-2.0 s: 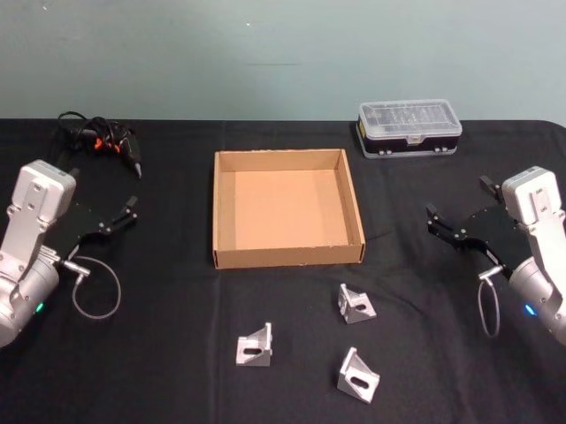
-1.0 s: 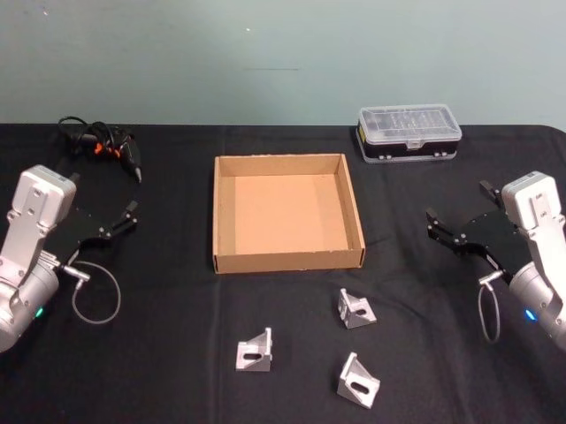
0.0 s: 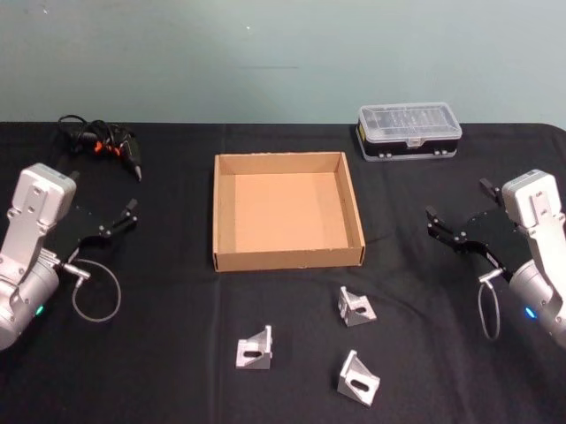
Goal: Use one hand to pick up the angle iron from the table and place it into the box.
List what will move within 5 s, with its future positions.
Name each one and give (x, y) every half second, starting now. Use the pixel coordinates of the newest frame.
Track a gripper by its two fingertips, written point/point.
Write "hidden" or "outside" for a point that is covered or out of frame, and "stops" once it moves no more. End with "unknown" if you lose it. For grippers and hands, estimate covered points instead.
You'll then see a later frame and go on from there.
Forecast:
robot's right gripper: (432, 210)/(483, 183) (428, 207)/(479, 177) (414, 218)/(462, 179) (378, 286)/(411, 236) (363, 353)/(385, 296) (354, 384)/(375, 328) (343, 402)/(363, 347) (337, 403)/(356, 348) (332, 397)/(350, 343) (327, 397)/(345, 343) (328, 391)/(341, 351)

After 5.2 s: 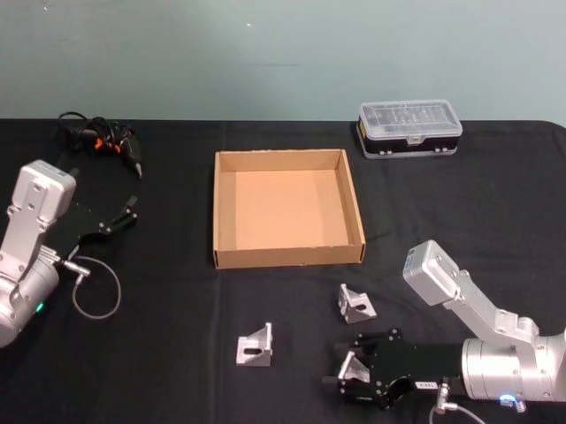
silver angle bracket: (356, 373) (354, 351) (351, 284) (348, 217) (332, 200) (321, 200) (314, 205) (315, 222) stops
robot's right gripper: (330, 385)/(340, 354) (329, 380)/(338, 354) (337, 292)/(350, 267) (326, 214)/(342, 194) (313, 201)/(327, 183) (302, 204)/(316, 187) (296, 209)/(310, 192) (295, 209)/(320, 180) (310, 213)/(344, 173) (326, 247)/(366, 210) (327, 296)/(367, 266)

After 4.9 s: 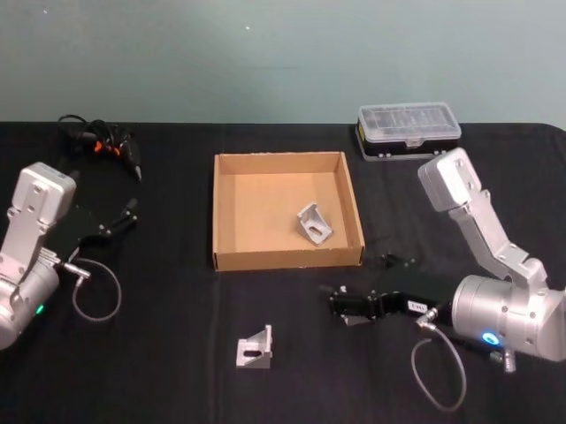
silver angle bracket: (356, 307) (356, 307) (356, 307) (356, 307) (356, 307) (354, 308) (349, 310) (346, 285) (337, 236) (320, 177) (291, 197)
robot's right gripper: (325, 293)/(365, 261) (333, 299)/(376, 276) (324, 309)/(364, 281) (322, 316)/(361, 287) (321, 318)/(360, 289) (328, 312)/(355, 291) (338, 306)/(346, 300) (340, 301)/(344, 298) (337, 220)/(341, 216) (315, 177)/(319, 174) (273, 197)/(276, 194)

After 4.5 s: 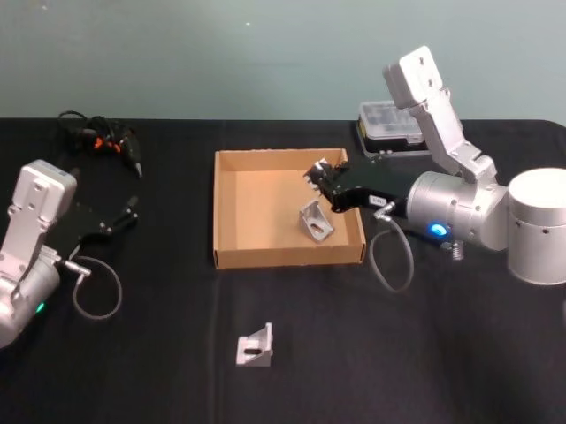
silver angle bracket: (320, 177) (291, 197) (262, 216) (259, 221) (249, 224) stops
robot's right gripper: (315, 177)/(319, 174) (273, 197)/(276, 194) (257, 210)/(260, 207) (258, 215)/(262, 212) (255, 219)/(269, 209) (269, 201)/(301, 177) (296, 232)/(330, 190) (298, 317)/(319, 264) (294, 373)/(308, 318) (279, 370)/(292, 316) (262, 368)/(273, 314)

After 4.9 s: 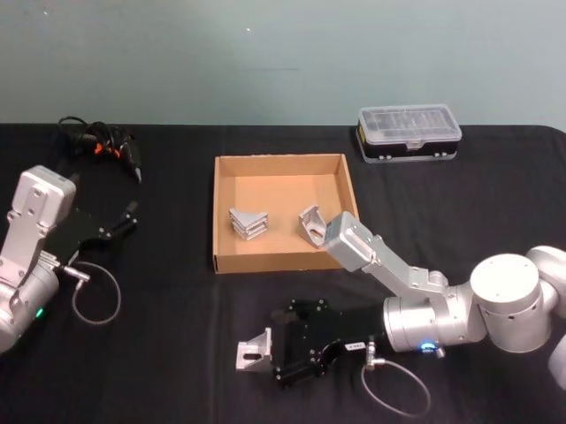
silver angle bracket: (256, 349) (256, 349) (256, 349) (256, 345) (256, 337) (284, 239) (323, 178) (318, 163) (294, 166) (280, 177) (276, 190)
robot's right gripper: (265, 368)/(277, 315) (252, 371)/(262, 317) (250, 370)/(260, 317) (252, 357)/(258, 325) (253, 348)/(258, 324) (276, 256)/(287, 234) (315, 179)/(332, 164) (307, 160)/(325, 150) (284, 164)/(301, 155) (272, 177)/(289, 168) (267, 184)/(293, 167)

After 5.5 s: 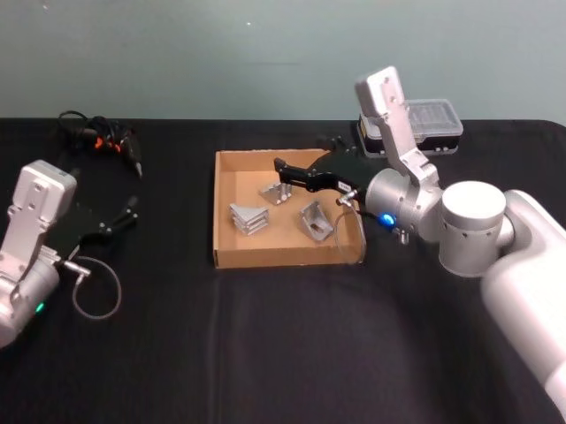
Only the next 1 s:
robot's right gripper: (277, 168)/(316, 145) (336, 181)/(383, 151) (382, 217)/(431, 188)

